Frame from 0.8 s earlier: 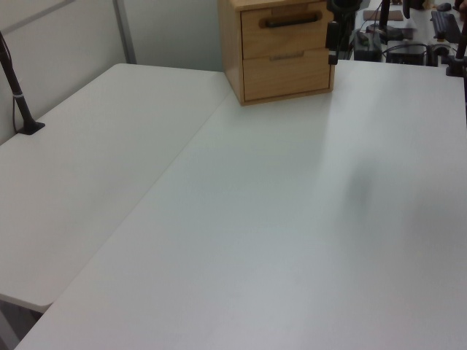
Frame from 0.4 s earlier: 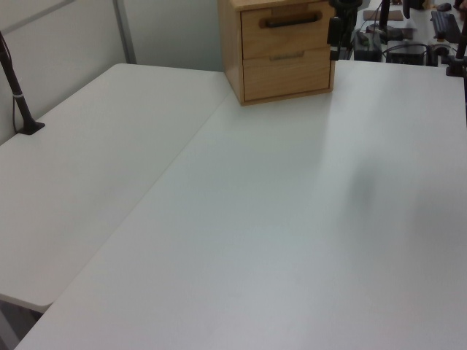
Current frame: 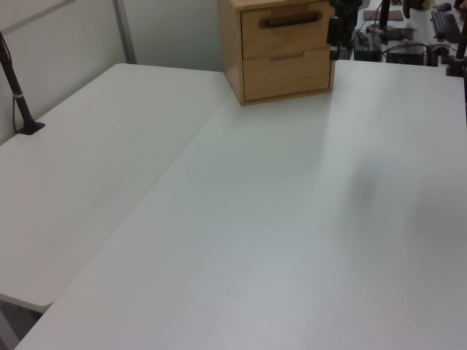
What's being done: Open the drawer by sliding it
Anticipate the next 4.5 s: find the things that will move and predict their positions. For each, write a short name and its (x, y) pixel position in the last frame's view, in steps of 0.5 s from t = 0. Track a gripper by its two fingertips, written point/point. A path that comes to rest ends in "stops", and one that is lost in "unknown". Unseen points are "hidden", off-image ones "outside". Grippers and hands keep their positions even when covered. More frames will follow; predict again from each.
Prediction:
wooden drawer with dark handle: (285, 30) (285, 30) (285, 30) (285, 30) (285, 30) (285, 30) (288, 33) (299, 45) (303, 55) (303, 56)
gripper: (345, 47)/(335, 59) (333, 37)/(331, 52) (303, 22)/(308, 43) (294, 17)/(298, 38) (291, 12)/(292, 28) (290, 21)/(291, 26) (293, 25)/(294, 29) (309, 41)/(311, 46) (313, 56)/(315, 60) (314, 54)/(320, 72)

